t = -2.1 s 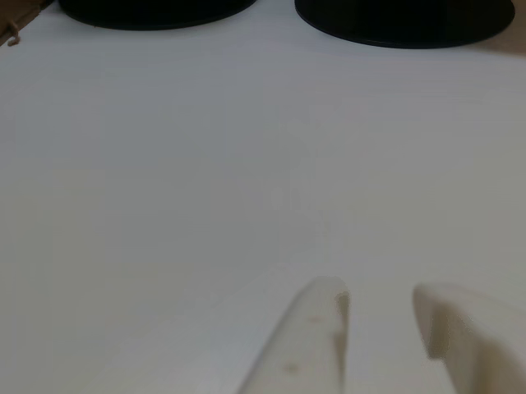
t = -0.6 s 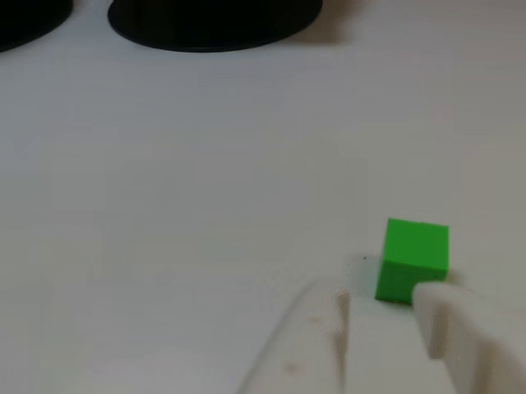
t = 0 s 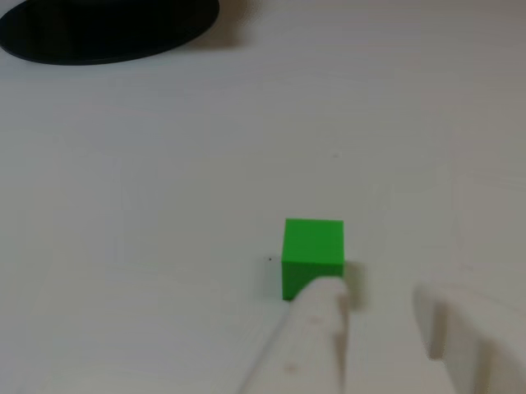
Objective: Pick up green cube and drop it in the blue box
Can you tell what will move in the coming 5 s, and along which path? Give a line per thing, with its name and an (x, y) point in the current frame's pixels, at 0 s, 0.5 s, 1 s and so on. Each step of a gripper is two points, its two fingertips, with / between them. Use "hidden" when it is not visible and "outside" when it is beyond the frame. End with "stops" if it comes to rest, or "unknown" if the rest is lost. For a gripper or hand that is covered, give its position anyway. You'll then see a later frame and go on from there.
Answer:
green cube: (312, 259) (311, 167) (320, 168) (331, 210) (336, 251) (308, 214) (309, 285) (312, 276) (315, 266) (342, 253) (386, 238)
white robot gripper: (335, 281)/(421, 287) (335, 281)/(421, 287) (335, 281)/(421, 287) (335, 281)/(421, 287) (335, 281)/(421, 287) (335, 281)/(421, 287) (335, 281)/(421, 287) (335, 281)/(443, 285) (335, 281)/(465, 282) (335, 281)/(491, 280) (335, 281)/(520, 278)

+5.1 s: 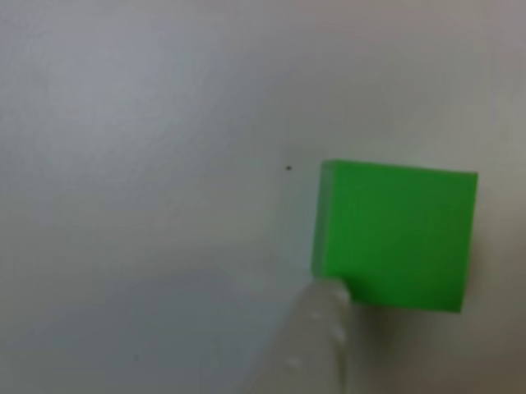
green cube: (395, 235) (471, 236) (508, 282) (520, 311) (491, 313) (448, 316) stops
white robot gripper: (335, 281)/(524, 277) (335, 281)/(524, 277) (335, 281)/(524, 277) (335, 281)/(524, 277) (335, 281)/(518, 278) (335, 281)/(502, 279) (335, 281)/(497, 279) stops

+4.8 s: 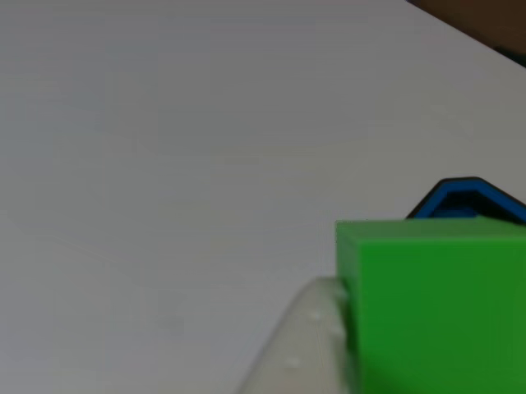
green cube: (448, 316) (448, 316) (448, 316) (419, 312) (301, 295) (301, 304) (299, 298) (296, 290) (298, 244) (302, 180) (304, 163)
white robot gripper: (335, 281)/(497, 279) (335, 281)/(497, 279) (335, 281)/(497, 279) (335, 281)/(500, 279) (335, 281)/(512, 280) stops

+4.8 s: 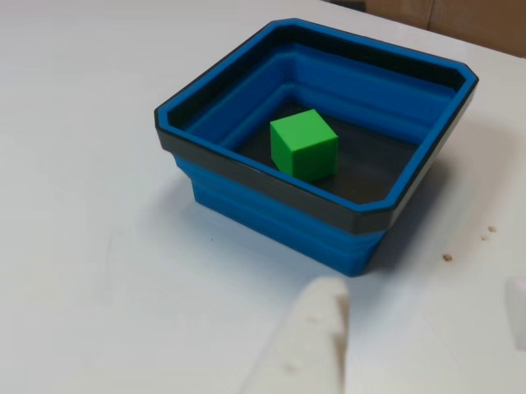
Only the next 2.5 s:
green cube: (304, 148) (305, 185) hidden hidden hidden hidden
white robot gripper: (335, 281)/(512, 280) (335, 281)/(512, 280) (335, 281)/(512, 280) (335, 281)/(512, 280) (335, 281)/(501, 281) (335, 281)/(443, 286)

